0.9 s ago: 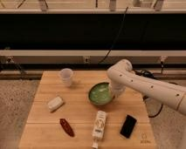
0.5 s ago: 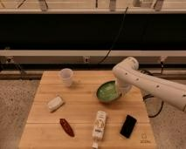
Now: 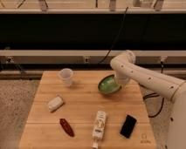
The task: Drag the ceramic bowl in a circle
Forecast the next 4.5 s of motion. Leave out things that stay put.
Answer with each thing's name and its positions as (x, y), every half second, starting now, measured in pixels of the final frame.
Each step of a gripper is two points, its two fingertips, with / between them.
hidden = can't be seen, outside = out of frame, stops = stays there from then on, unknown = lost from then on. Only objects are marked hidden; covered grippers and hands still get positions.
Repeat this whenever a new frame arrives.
green ceramic bowl: (110, 84) (101, 84) (94, 87) (95, 94) (105, 96) (111, 90) (105, 86) (94, 86) (93, 91) (98, 94)
robot's right gripper: (121, 89)/(120, 88) (113, 88)/(112, 87) (105, 91)/(104, 90) (107, 100)/(106, 99) (119, 102)/(118, 102) (125, 95)/(124, 95) (118, 91)/(117, 91) (106, 92)/(105, 92) (105, 96)/(104, 96) (111, 99)/(110, 98)

